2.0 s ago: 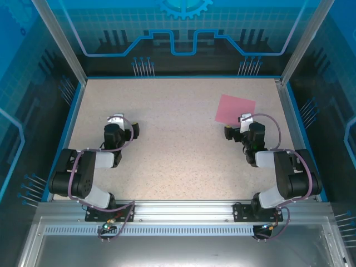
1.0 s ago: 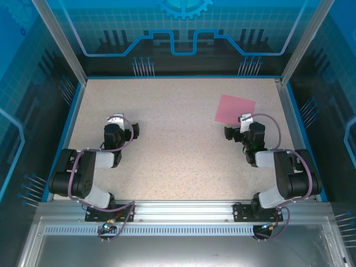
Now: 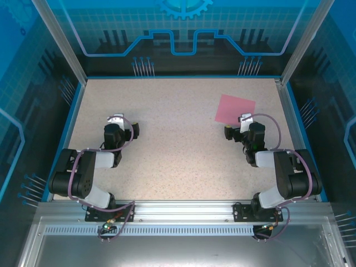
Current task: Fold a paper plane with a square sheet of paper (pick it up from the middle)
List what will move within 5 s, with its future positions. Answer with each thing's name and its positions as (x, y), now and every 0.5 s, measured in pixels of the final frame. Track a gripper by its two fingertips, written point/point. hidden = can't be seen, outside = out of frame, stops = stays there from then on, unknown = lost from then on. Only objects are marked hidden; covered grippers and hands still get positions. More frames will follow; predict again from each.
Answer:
pink square paper sheet: (236, 111) (236, 111) (236, 111) (236, 111) (236, 111) (236, 111) (229, 117) (214, 131) (201, 141) (201, 141) (196, 143)
robot's left gripper: (115, 125)/(133, 124) (115, 125)/(133, 124) (116, 125)/(134, 124) (112, 114)/(131, 112) (120, 118)/(134, 109) (141, 117)/(154, 108) (142, 113)/(156, 104) (140, 136)/(154, 128) (141, 142)/(153, 134) (141, 141)/(154, 133) (139, 138)/(152, 131)
robot's right gripper: (228, 126)/(247, 123) (228, 126)/(246, 123) (230, 116)/(248, 116) (222, 117)/(237, 122) (210, 114)/(226, 119) (209, 111)/(224, 116) (211, 112)/(226, 116) (191, 139)/(206, 139) (188, 143)/(204, 144) (194, 143)/(208, 146) (188, 146)/(206, 148)

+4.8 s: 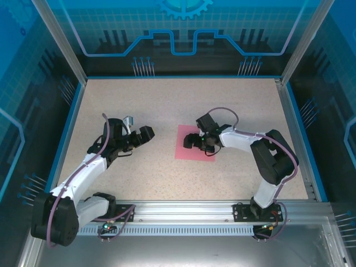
robot's left gripper: (140, 140)/(153, 133) (137, 137)/(150, 129) (140, 137)/(152, 129) (143, 138)/(154, 130) (154, 144)/(166, 136) stops
robot's right gripper: (187, 146)/(202, 149) (183, 137)/(201, 137) (171, 147)/(188, 147) (173, 150)/(190, 148) (184, 143)/(203, 140) (184, 148)/(203, 145) stops

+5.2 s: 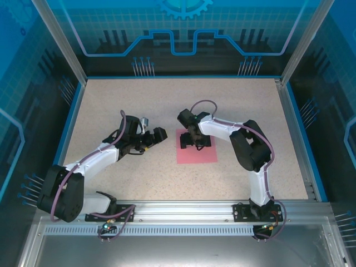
robot's right gripper: (186, 147)/(203, 146) (188, 147)/(202, 146) (187, 146)/(202, 145) (185, 147)/(203, 145) (186, 147)/(200, 145) (187, 145)/(199, 144) (184, 140)/(202, 139) (186, 143)/(202, 142) (190, 143)/(198, 142) (190, 136)/(194, 136) (181, 133)/(186, 135)

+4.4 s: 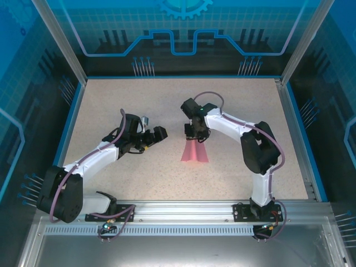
pink square paper sheet: (195, 143) (192, 145) (189, 147) (185, 149) (183, 149) (182, 149) (187, 147) (193, 145) (195, 145) stops
robot's left gripper: (153, 143)/(166, 135) (153, 142)/(166, 134) (154, 142)/(168, 134) (159, 143)/(172, 137) (169, 145)/(180, 138) (181, 147)/(184, 144) (186, 142)/(186, 142) (194, 140)/(194, 140) (191, 144)/(191, 144) (194, 143)/(194, 143) (194, 143)/(194, 143)
robot's right gripper: (190, 139)/(195, 139) (182, 132)/(187, 133) (189, 142)/(194, 144) (191, 144)/(199, 147) (189, 145)/(197, 149) (187, 145)/(196, 148) (194, 144)/(203, 148) (204, 136)/(216, 143) (206, 138)/(219, 146) (205, 140)/(216, 146) (198, 144)/(208, 148)

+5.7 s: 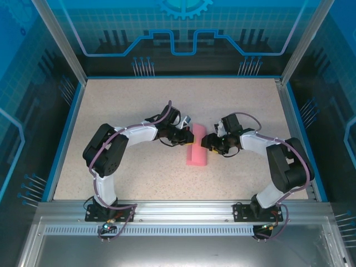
robot's left gripper: (194, 142)/(194, 142) (190, 144)/(195, 142) (177, 139)/(186, 136) (176, 140)/(185, 137) (176, 140)/(185, 137) (176, 140)/(185, 137) (176, 141)/(185, 138) (179, 142)/(184, 140) (190, 142)/(190, 142) (192, 145)/(192, 145) (192, 147)/(193, 146)

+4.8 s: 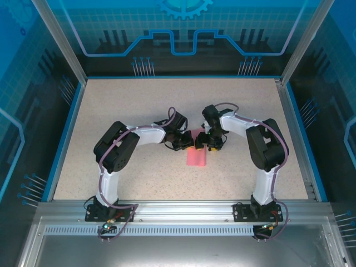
robot's right gripper: (199, 150)/(210, 151) (203, 139)/(208, 140) (200, 146)/(201, 147) (203, 150)/(204, 151) (201, 153)/(202, 154) (202, 155)/(202, 155) (202, 159)/(202, 159) (199, 160)/(200, 161) (201, 163)/(201, 163) (203, 165)/(203, 165) (203, 147)/(203, 147)

